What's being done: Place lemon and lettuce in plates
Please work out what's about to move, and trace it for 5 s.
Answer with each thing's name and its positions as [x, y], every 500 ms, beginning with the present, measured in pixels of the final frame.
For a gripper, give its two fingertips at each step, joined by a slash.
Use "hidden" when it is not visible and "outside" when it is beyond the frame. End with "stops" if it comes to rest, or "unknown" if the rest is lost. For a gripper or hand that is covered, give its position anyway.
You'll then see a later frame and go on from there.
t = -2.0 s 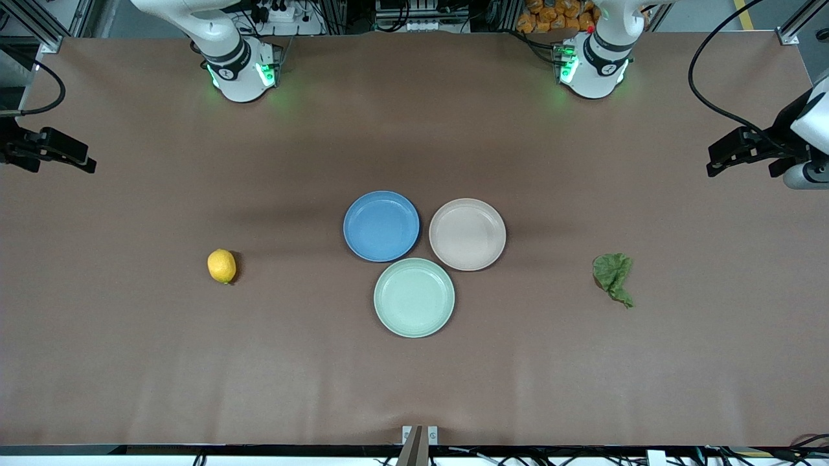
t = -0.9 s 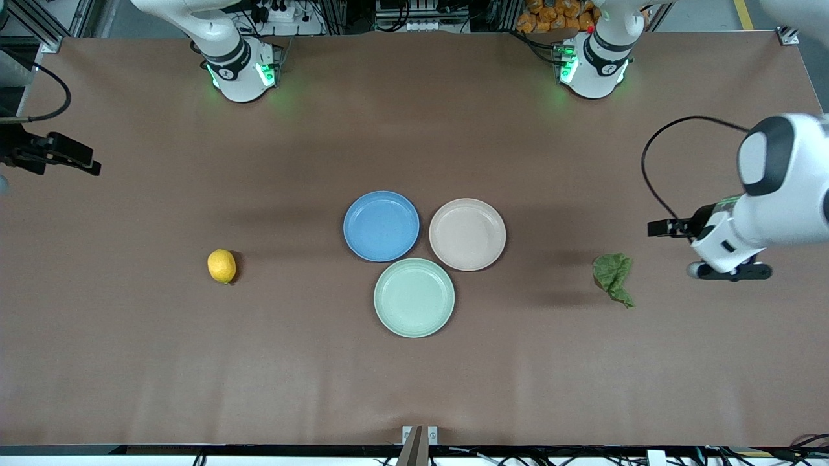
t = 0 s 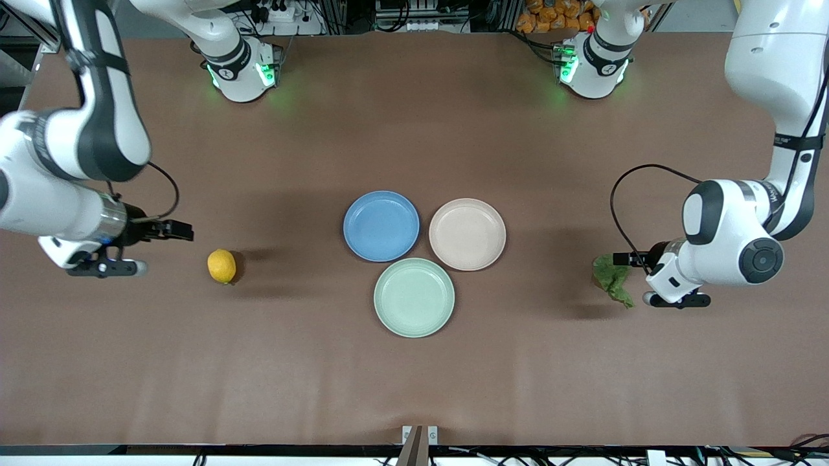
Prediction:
yellow lemon: [222, 267] [222, 267] [222, 267] [222, 267] [223, 268] [236, 266] [287, 258] [332, 244] [363, 232] [370, 227] [370, 227]
green lettuce leaf: [613, 277] [613, 277] [612, 277] [611, 277] [612, 280] [611, 289] [590, 281] [557, 265] [520, 247] hidden hidden
robot's left gripper: [616, 259]/[651, 259] [609, 267]/[639, 266] [601, 271]/[625, 269] [604, 272]/[622, 271] [615, 272]/[616, 272] [615, 281]/[616, 281] [592, 270]/[592, 270] [554, 253]/[555, 253] [520, 236]/[521, 236] [493, 223]/[494, 222] [484, 221]/[485, 220]
robot's right gripper: [151, 237]/[190, 236] [179, 252]/[215, 250] [199, 262]/[233, 260] [208, 265]/[241, 264] [216, 265]/[237, 264] [225, 264]/[247, 262] [282, 256]/[304, 256] [331, 235]/[353, 235] [354, 226]/[375, 224] [360, 229]/[383, 226] [348, 228]/[382, 225]

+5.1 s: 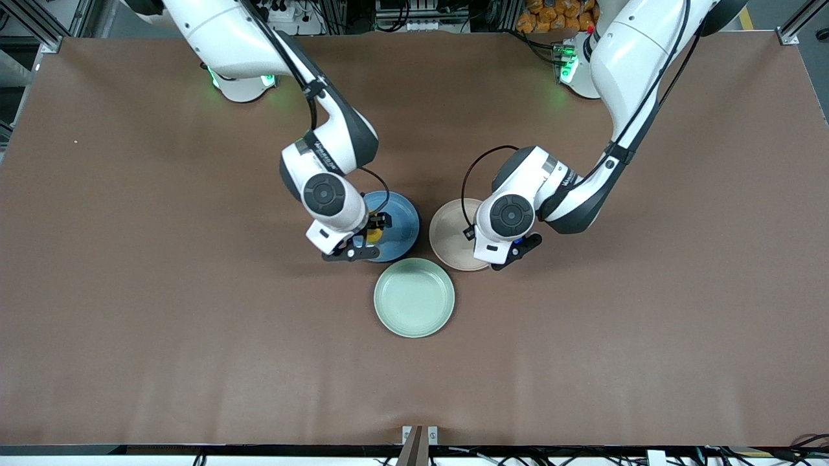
robot's left gripper: [483, 222]/[485, 220] [483, 245]/[508, 229] [541, 246]/[583, 233] [622, 220]/[673, 211] [674, 205]/[727, 198] [678, 194]/[731, 187] [689, 188]/[744, 181] [686, 186]/[740, 180] [674, 181]/[725, 177] [676, 169]/[730, 169] [691, 163]/[748, 162]
robot's right gripper: [345, 229]/[380, 226] [292, 247]/[329, 240] [213, 264]/[251, 255] [151, 259]/[192, 255] [92, 239]/[135, 238] [70, 213]/[117, 211] [47, 169]/[98, 167] [28, 152]/[82, 152] [31, 155]/[84, 157] stops

